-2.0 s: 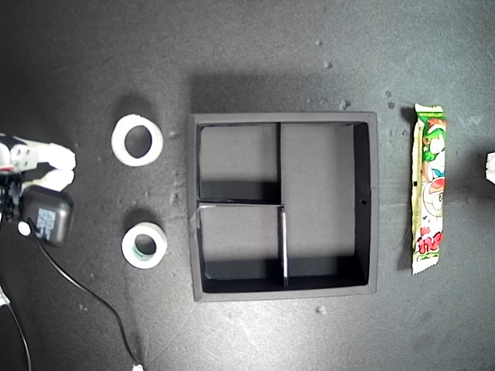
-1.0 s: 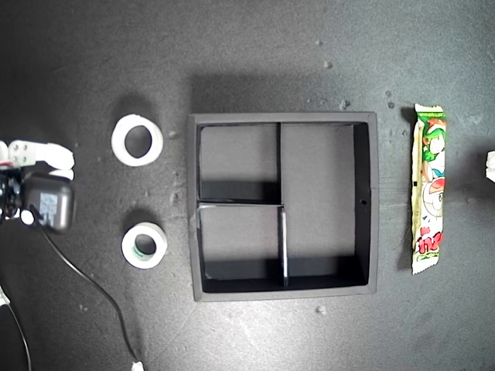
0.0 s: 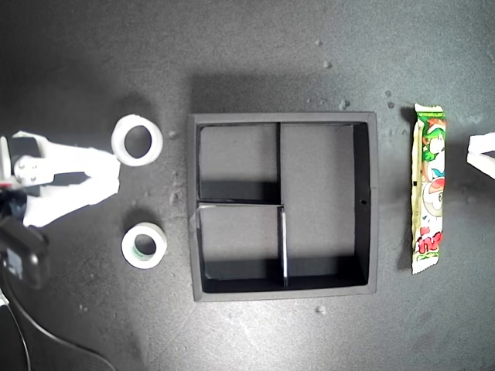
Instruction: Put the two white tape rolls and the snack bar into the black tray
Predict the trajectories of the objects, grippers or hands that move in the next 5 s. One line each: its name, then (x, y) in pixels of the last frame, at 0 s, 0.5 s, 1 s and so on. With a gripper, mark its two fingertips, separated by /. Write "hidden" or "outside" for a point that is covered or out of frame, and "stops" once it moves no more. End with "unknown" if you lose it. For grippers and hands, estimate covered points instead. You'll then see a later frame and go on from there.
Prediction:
white tape roll: (137, 140) (137, 140) (137, 140) (136, 138) (134, 132) (135, 132) (138, 131) (149, 136) (184, 127) (194, 121) (224, 128)
green wrapped snack bar: (428, 188) (428, 188) (428, 188) (428, 188) (428, 188) (428, 188) (428, 188) (428, 188) (427, 186) (424, 187) (443, 201)
robot's left gripper: (121, 179)/(121, 178) (108, 181)/(114, 165) (123, 175)/(134, 158) (123, 166)/(131, 153) (126, 149)/(127, 147) (127, 149)/(128, 147) (128, 148)/(129, 146) (128, 160)/(129, 158) (178, 147)/(180, 145) (179, 144)/(181, 142) (207, 148)/(208, 146)
robot's right gripper: (472, 156)/(472, 156) (472, 165)/(472, 165) (474, 168)/(474, 166) (468, 177)/(467, 171) (479, 177)/(477, 160) outside (467, 192)/(450, 174) (450, 211)/(432, 197) (439, 201)/(423, 187) (430, 197)/(419, 187) (448, 211)/(438, 203)

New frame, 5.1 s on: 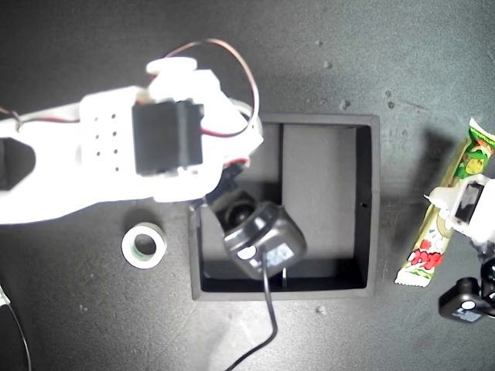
white tape roll: (232, 130) (233, 155) (239, 172) (240, 175) stops
green wrapped snack bar: (449, 204) (419, 224) (334, 239) (321, 237) (307, 216) stops
robot's left gripper: (214, 152)/(216, 151) (211, 183)/(213, 182) (217, 194)/(219, 193) (217, 195)/(231, 182) (192, 202)/(209, 187) (96, 293)/(110, 281) (120, 272)/(131, 259) (126, 272)/(137, 260) (126, 275)/(137, 263) (130, 267)/(141, 255) (141, 268)/(151, 257)
robot's right gripper: (454, 215)/(444, 207) (427, 235)/(415, 232) (319, 244)/(306, 243) (330, 245)/(300, 243) (368, 236)/(329, 229) (461, 237)/(457, 232) (480, 221)/(479, 221) (475, 223)/(475, 222) stops

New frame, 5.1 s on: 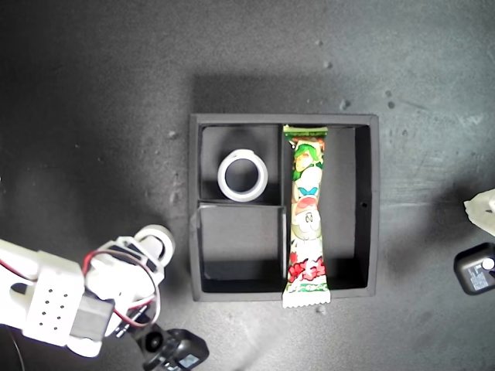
white tape roll: (153, 247) (142, 247) (169, 262) (241, 259) (240, 250) stops
robot's left gripper: (138, 265)/(148, 253) (139, 258)/(141, 256) (148, 278)/(150, 276) (226, 272)/(228, 270) (220, 269)/(231, 260) (192, 274)/(213, 256) (63, 190)/(70, 167) (71, 177)/(72, 174) (64, 169)/(64, 169) stops
robot's right gripper: (474, 223)/(474, 223) (479, 197)/(479, 197) outside outside outside (493, 161)/(493, 161) (493, 167)/(493, 167) stops

